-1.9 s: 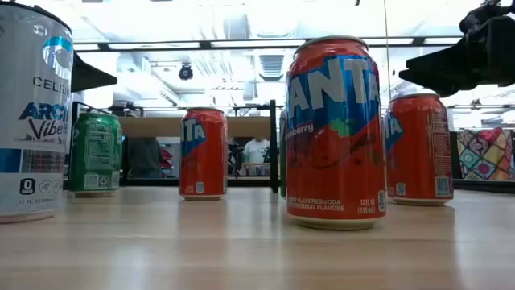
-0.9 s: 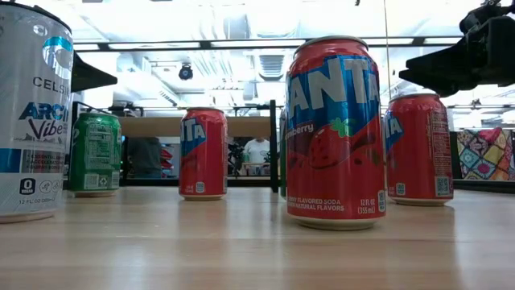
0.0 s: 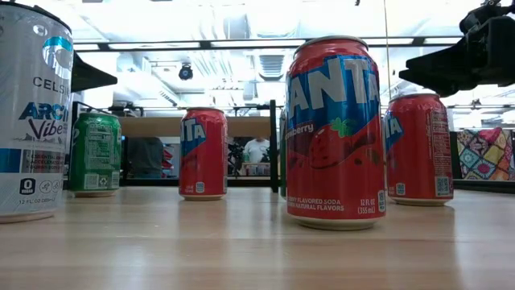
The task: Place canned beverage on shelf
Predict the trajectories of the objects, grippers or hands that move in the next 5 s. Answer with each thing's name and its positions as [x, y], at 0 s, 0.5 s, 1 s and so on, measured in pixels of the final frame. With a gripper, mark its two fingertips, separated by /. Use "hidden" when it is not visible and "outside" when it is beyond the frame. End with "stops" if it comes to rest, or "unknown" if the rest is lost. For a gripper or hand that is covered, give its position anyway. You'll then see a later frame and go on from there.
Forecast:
robot's left gripper: [115, 80]/[115, 80] [115, 80]/[115, 80] [115, 80]/[115, 80] [116, 78]/[116, 78] [116, 78]/[116, 78] [118, 54]/[118, 54] [118, 11]/[118, 11] outside [140, 1]/[140, 1] [150, 16]/[150, 16] [159, 6]/[159, 6]
robot's right gripper: [403, 81]/[396, 87] [403, 81]/[396, 87] [403, 81]/[396, 87] [401, 73]/[397, 94] [401, 56]/[396, 82] [400, 41]/[394, 67] [386, 27]/[383, 48] [378, 27]/[375, 47] [369, 50]/[367, 68] [346, 56]/[346, 73] [339, 49]/[339, 65]

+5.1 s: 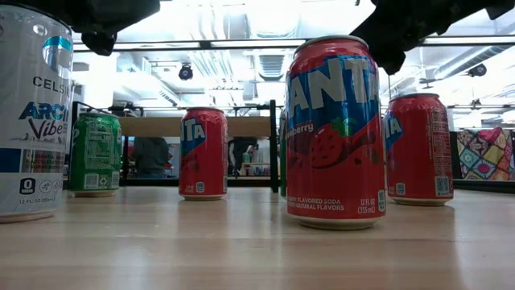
robot's left gripper: [159, 6]/[159, 6] [159, 6]/[159, 6] [159, 5]/[159, 5] [169, 6]/[169, 6] [182, 8]/[182, 8] [183, 6]/[183, 6] [183, 6]/[183, 6] [184, 7]/[184, 7] [184, 7]/[184, 7] [184, 7]/[184, 7] [184, 11]/[184, 11]
robot's right gripper: [339, 49]/[339, 65] [339, 49]/[338, 65] [339, 49]/[338, 65] [336, 50]/[337, 63] [332, 67]/[334, 73] [333, 67]/[333, 72] [332, 61]/[332, 62] [334, 61]/[335, 67] [339, 72]/[338, 76] [343, 85]/[339, 86] [338, 97]/[339, 101]

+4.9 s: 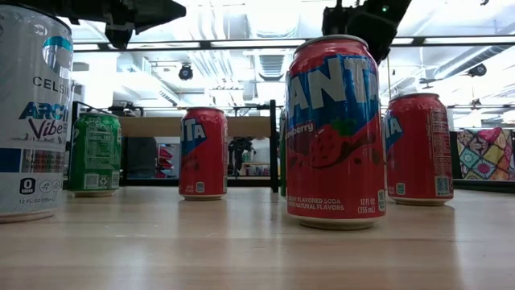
robot's left gripper: [184, 11]/[184, 11] [184, 11]/[184, 11] [184, 12]/[184, 12] [184, 12]/[184, 12] [184, 13]/[184, 13] [184, 14]/[184, 14] [184, 14]/[184, 14] [184, 14]/[184, 14] [182, 5]/[182, 5] outside outside
robot's right gripper: [339, 95]/[339, 100] [338, 105]/[340, 108] [337, 127]/[340, 126] [338, 123]/[341, 121] [336, 119]/[336, 118] [341, 132]/[342, 130] [340, 136]/[342, 135] [340, 136]/[342, 135] [331, 102]/[334, 105] [315, 36]/[318, 46] [276, 22]/[280, 32]

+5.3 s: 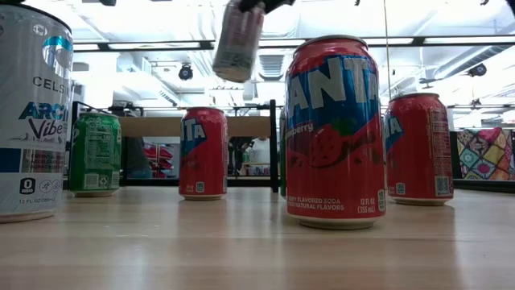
silver Diet Coke can: [239, 40] [200, 34] [212, 60] [233, 78] [241, 82] [244, 84] stops
robot's right gripper: [242, 13]/[248, 21] [206, 8]/[217, 16] [215, 41]/[226, 45] [234, 57]/[243, 60] [239, 61]/[247, 64] [243, 64]/[251, 67] [244, 67]/[253, 69] [244, 69]/[253, 71] [242, 68]/[252, 70] [238, 66]/[250, 68] [246, 28]/[256, 35]

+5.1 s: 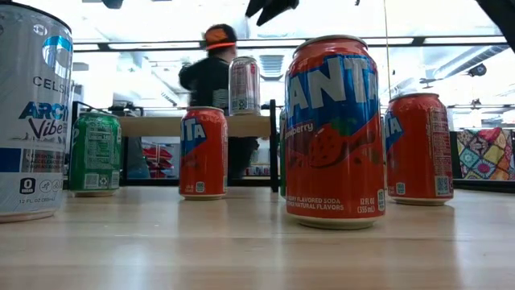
robot's left gripper: outside [203, 22]/[203, 22] [219, 62]/[219, 62] [236, 73]/[236, 73] [236, 80]/[236, 80] [222, 69]/[222, 69] [228, 82]/[228, 82] [213, 84]/[213, 84] [209, 64]/[209, 64] [223, 71]/[223, 71] [221, 69]/[221, 69]
robot's right gripper: [249, 18]/[257, 26] [272, 48]/[275, 51] [275, 80]/[279, 81] [266, 77]/[266, 77] [258, 74]/[258, 74] [267, 82]/[267, 82] [257, 87]/[257, 87] [250, 81]/[250, 81] [260, 89]/[260, 89] [263, 92]/[263, 92] [260, 86]/[260, 86]

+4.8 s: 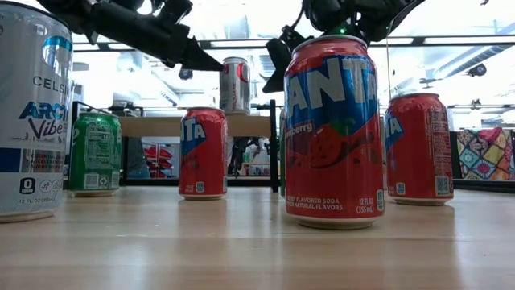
silver Diet Coke can: [235, 86] [235, 86] [233, 87] [233, 88] [231, 88] [228, 87] [224, 87] stops
robot's left gripper: [221, 68]/[221, 68] [221, 70]/[221, 70] [218, 83]/[218, 83] [214, 79]/[214, 79] [215, 83]/[215, 83] [214, 83]/[214, 83] [206, 83]/[206, 83] [203, 80]/[203, 80] [208, 83]/[208, 83] [206, 82]/[206, 82] [201, 83]/[201, 83]
robot's right gripper: [262, 91]/[262, 91] [256, 85]/[256, 85] [246, 86]/[246, 86] [253, 89]/[253, 89] [250, 83]/[250, 83] [243, 86]/[243, 86] [239, 84]/[239, 84] [250, 93]/[250, 93] [245, 86]/[245, 86] [238, 84]/[238, 84] [238, 85]/[238, 85]

